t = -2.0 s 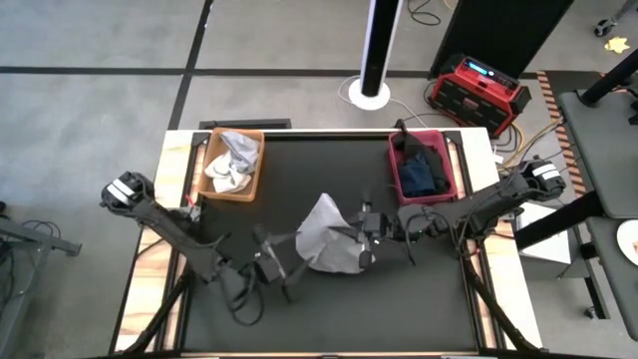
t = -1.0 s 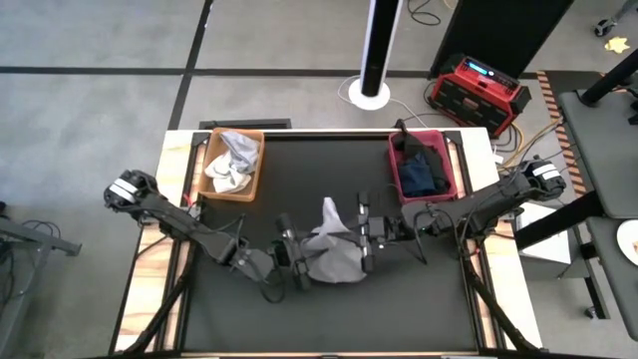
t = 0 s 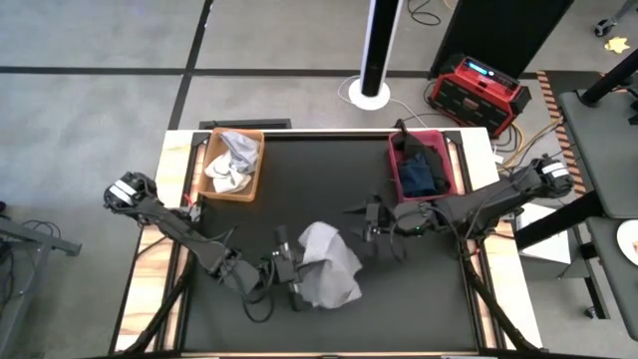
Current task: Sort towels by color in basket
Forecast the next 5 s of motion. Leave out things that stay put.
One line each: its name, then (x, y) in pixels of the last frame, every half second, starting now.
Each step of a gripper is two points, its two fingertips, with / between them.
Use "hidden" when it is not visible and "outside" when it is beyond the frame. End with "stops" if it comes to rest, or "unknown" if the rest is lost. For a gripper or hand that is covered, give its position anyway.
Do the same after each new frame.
light gray towel: (327, 265) (324, 249) (321, 235) (322, 235) (327, 233) (335, 232) (338, 240) (337, 246) (332, 244) (319, 226) (321, 234)
left gripper: (324, 260)/(325, 262) (322, 243)/(323, 245) (320, 230)/(322, 232) (321, 235)/(323, 237) (316, 240)/(321, 246) (305, 224)/(323, 245) (320, 225)/(332, 249) (328, 238)/(333, 253) (323, 249)/(325, 252) (311, 234)/(313, 236) (321, 238)/(323, 240)
right gripper: (342, 211)/(349, 231) (340, 214)/(342, 238) (336, 216)/(334, 243) (328, 221)/(328, 238) (335, 225)/(335, 230) (341, 223)/(341, 228) (342, 226)/(342, 231) (341, 227)/(341, 234) (340, 222)/(341, 235) (343, 208)/(344, 229) (331, 215)/(336, 240)

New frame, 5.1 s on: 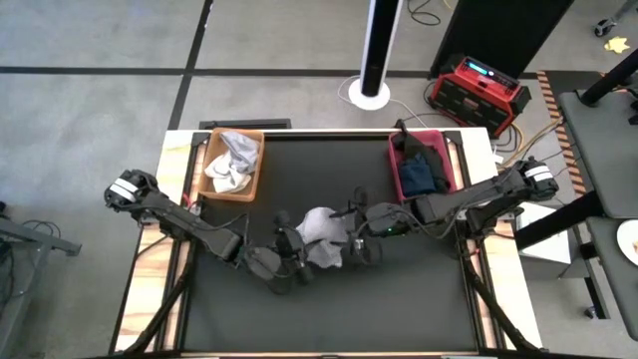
light gray towel: (322, 235) (319, 234) (324, 233) (335, 229) (337, 228) (339, 229) (340, 234) (332, 234) (300, 213) (269, 191) (237, 170)
left gripper: (323, 238)/(325, 240) (327, 239)/(329, 242) (311, 231)/(324, 249) (295, 232)/(305, 259) (322, 222)/(326, 251) (341, 215)/(343, 240) (339, 227)/(340, 233) (330, 229)/(331, 234) (302, 209)/(302, 214) (273, 189)/(274, 194) (245, 170)/(245, 175)
right gripper: (328, 216)/(334, 242) (331, 224)/(333, 235) (337, 229)/(339, 234) (344, 229)/(346, 234) (346, 228)/(348, 233) (346, 228)/(348, 233) (346, 228)/(348, 233) (344, 216)/(348, 242) (347, 215)/(352, 240) (349, 214)/(355, 238) (352, 213)/(359, 236)

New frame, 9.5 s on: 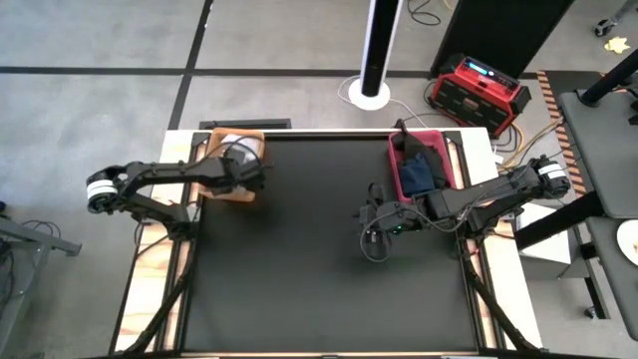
left gripper: (240, 172)/(241, 176) (241, 165)/(242, 169) (242, 161)/(243, 165) (239, 169)/(240, 173) (236, 176)/(237, 180) (237, 178)/(238, 182) (239, 174)/(240, 178) (243, 184)/(244, 188) (255, 210)/(254, 220) (275, 231)/(272, 248) (276, 220)/(275, 232)
right gripper: (352, 215)/(359, 238) (352, 215)/(359, 238) (352, 215)/(359, 238) (352, 215)/(359, 238) (352, 215)/(359, 238) (352, 215)/(359, 238) (352, 215)/(358, 238) (354, 216)/(360, 238) (360, 224)/(369, 245) (372, 230)/(383, 252) (384, 227)/(397, 247)

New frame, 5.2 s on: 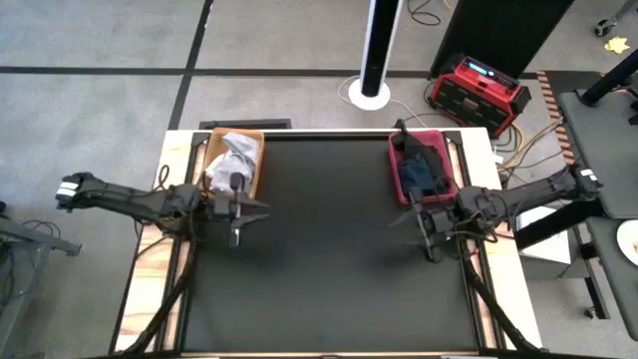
left gripper: (270, 206)/(270, 215) (246, 202)/(246, 209) (243, 201)/(243, 210) (252, 206)/(252, 214) (253, 206)/(253, 214) (255, 207)/(255, 215) stops
right gripper: (389, 225)/(403, 244) (410, 220)/(422, 240) (420, 217)/(429, 237) (422, 214)/(426, 233) (417, 215)/(422, 233) stops

